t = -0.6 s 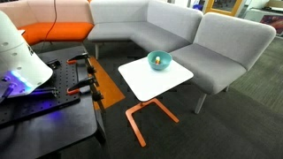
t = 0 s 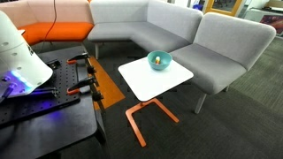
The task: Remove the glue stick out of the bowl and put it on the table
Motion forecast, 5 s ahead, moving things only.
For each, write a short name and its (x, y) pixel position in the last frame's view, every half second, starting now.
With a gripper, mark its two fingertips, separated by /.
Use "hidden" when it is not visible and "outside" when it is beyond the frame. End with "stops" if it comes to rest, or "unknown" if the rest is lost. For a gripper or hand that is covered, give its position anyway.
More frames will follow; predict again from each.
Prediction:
gripper: outside outside (144, 27)/(129, 25) (152, 30)/(138, 28) (154, 31)/(139, 29) (155, 45)/(142, 43) (160, 52)/(148, 50) (162, 59)/(151, 57) (162, 63)/(154, 61) (161, 64)/(156, 63) (162, 62)/(157, 62)

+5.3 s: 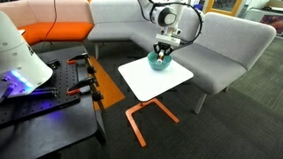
white and orange glue stick: (161, 57) (155, 54) (145, 53) (138, 58) (137, 62) (138, 66) (139, 68) stops
gripper: (162, 60)/(158, 59) (157, 56)/(153, 55) (146, 55)/(142, 54) (140, 60)/(136, 60) (139, 63)/(135, 63) (139, 67)/(135, 67) (141, 69)/(136, 69) (144, 69)/(134, 68) (144, 67)/(132, 67) (140, 64)/(127, 63) (141, 54)/(127, 54)

